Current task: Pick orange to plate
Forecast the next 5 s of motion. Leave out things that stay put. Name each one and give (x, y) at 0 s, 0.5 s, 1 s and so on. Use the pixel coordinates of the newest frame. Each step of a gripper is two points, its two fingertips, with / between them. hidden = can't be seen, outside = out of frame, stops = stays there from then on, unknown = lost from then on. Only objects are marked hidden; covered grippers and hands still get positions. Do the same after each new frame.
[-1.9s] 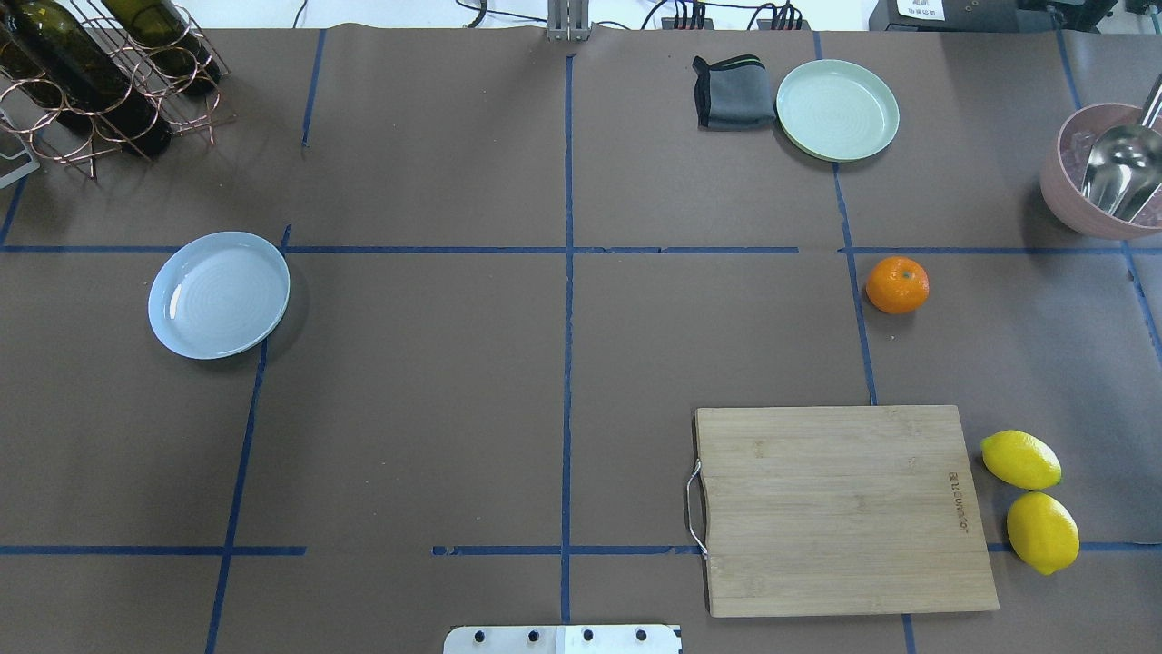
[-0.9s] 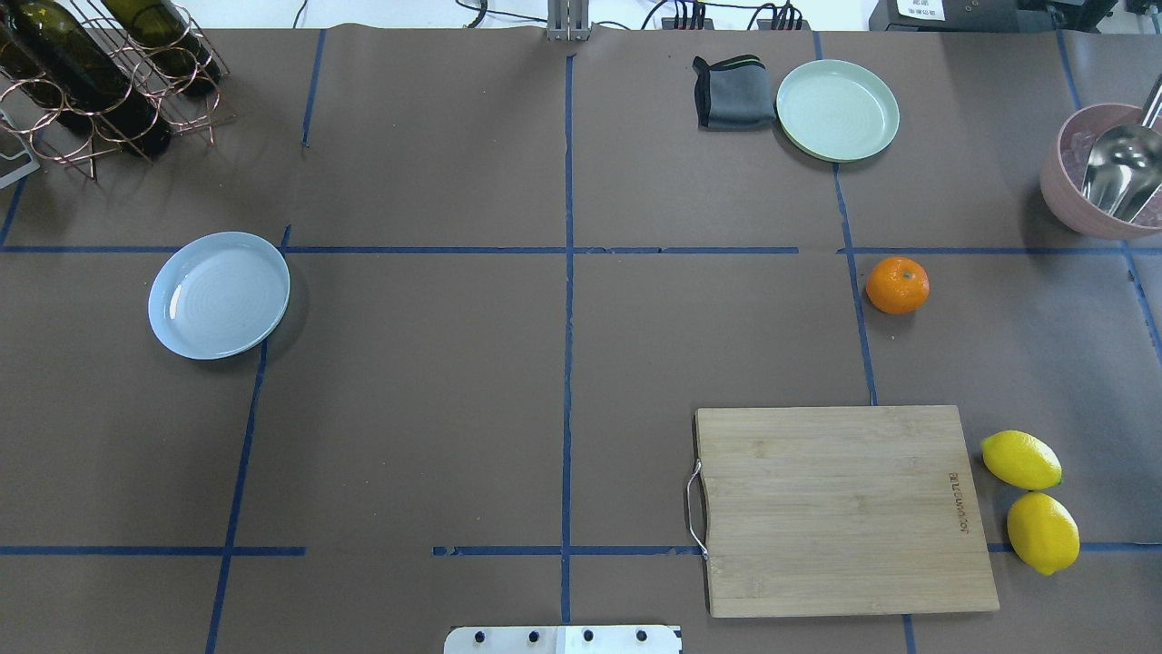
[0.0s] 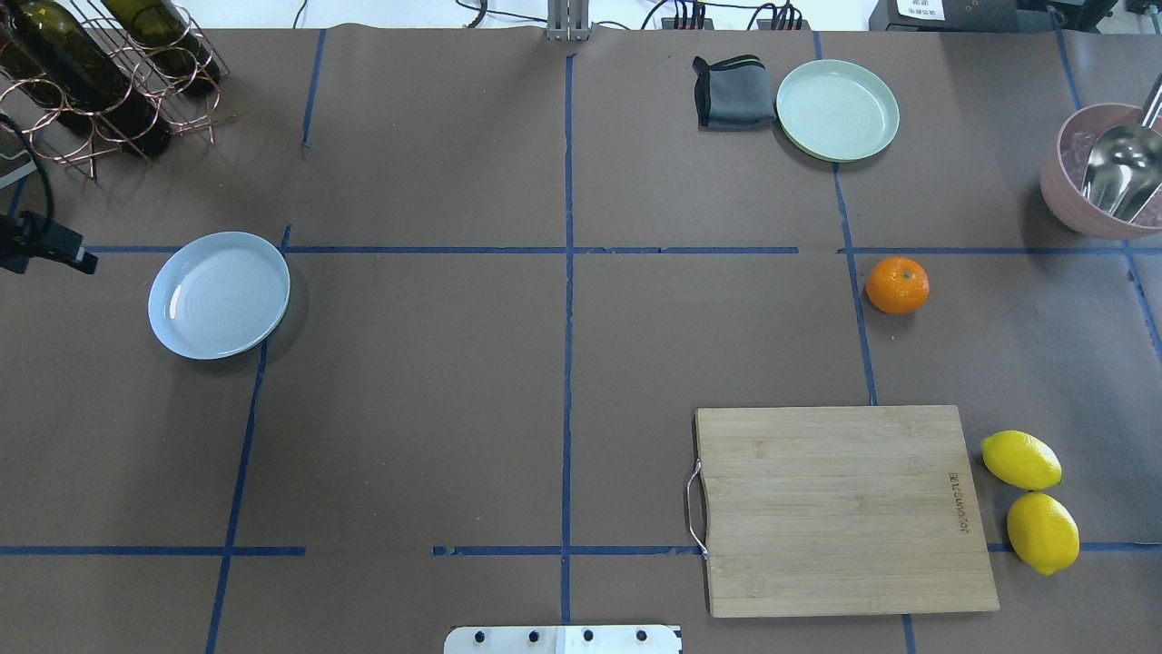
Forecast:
light blue plate: (220, 294) (220, 294) (220, 294) (219, 295) (233, 294) (348, 290) (517, 319) (571, 339) stops
robot's left gripper: (22, 267)/(86, 269) (97, 306)/(159, 307) (121, 315)/(178, 317) (138, 315)/(180, 316) (166, 313)/(172, 313) (278, 273)/(280, 273) (458, 324)/(459, 324) (504, 354)/(506, 353) (502, 347)/(531, 340) (478, 338)/(536, 323) (477, 339)/(535, 324)
robot's right gripper: outside outside outside outside outside outside outside outside (1105, 261)/outside (953, 272)/(1017, 271) (889, 266)/(952, 267)

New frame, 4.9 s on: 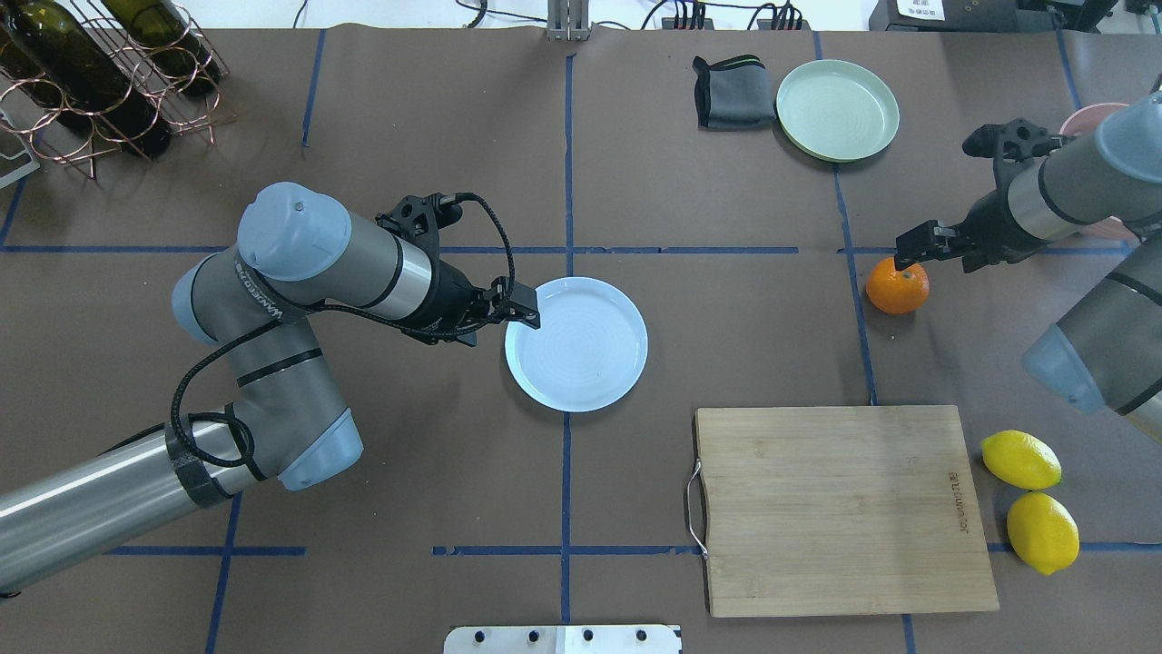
orange: (897, 285) (897, 285) (897, 285) (897, 285) (829, 279) (739, 270) (624, 288) (586, 318) (576, 327) stops
robot's left gripper: (477, 339)/(535, 323) (475, 341)/(533, 326) (475, 342)/(533, 325) (477, 344)/(535, 325) (478, 345)/(536, 326) (478, 341)/(537, 321) (443, 327)/(502, 305) (400, 324)/(457, 301) (395, 322)/(453, 299) (387, 312)/(445, 287) (336, 302)/(393, 285)
robot's right gripper: (901, 265)/(964, 266) (869, 273)/(931, 274) (865, 280)/(927, 280) (865, 286)/(927, 286) (858, 279)/(910, 282) (748, 251)/(799, 263) (599, 278)/(650, 297) (560, 308)/(611, 326) (552, 319)/(606, 337) (549, 310)/(612, 331) (702, 263)/(765, 291)

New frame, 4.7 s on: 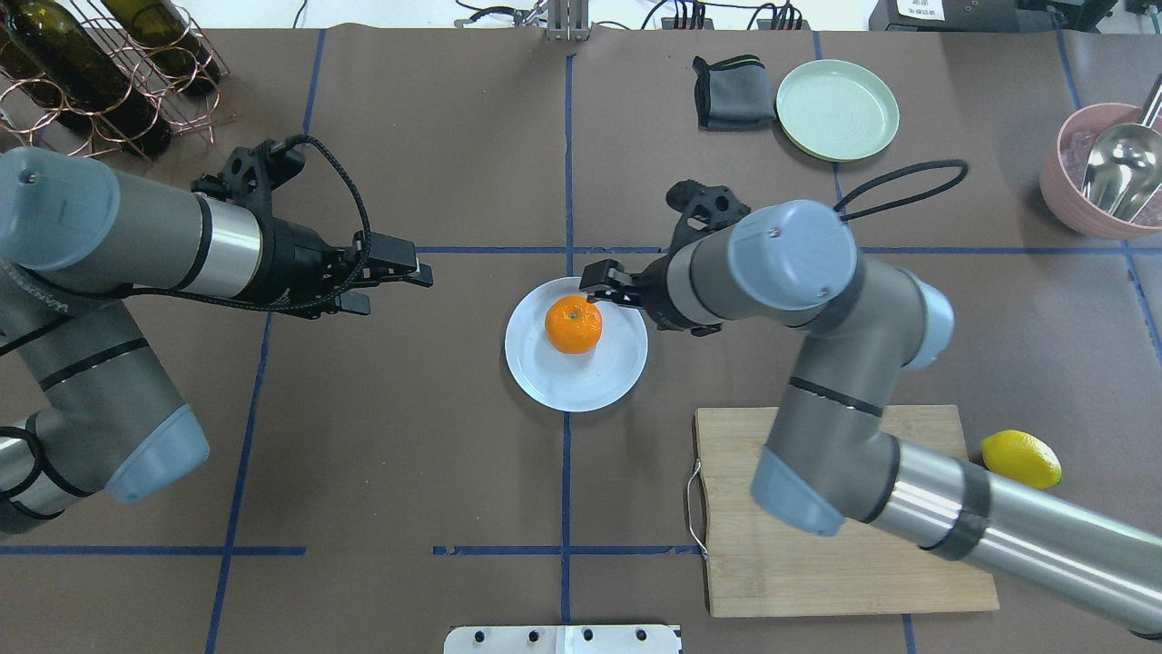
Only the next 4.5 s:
robot's left gripper: (370, 304)/(427, 279) (288, 306)/(346, 302) (118, 282)/(173, 302) outside outside outside outside outside outside outside
robot's right gripper: (595, 296)/(659, 321) (818, 229)/(882, 252) (1034, 205)/(1100, 208) outside outside outside outside outside outside outside

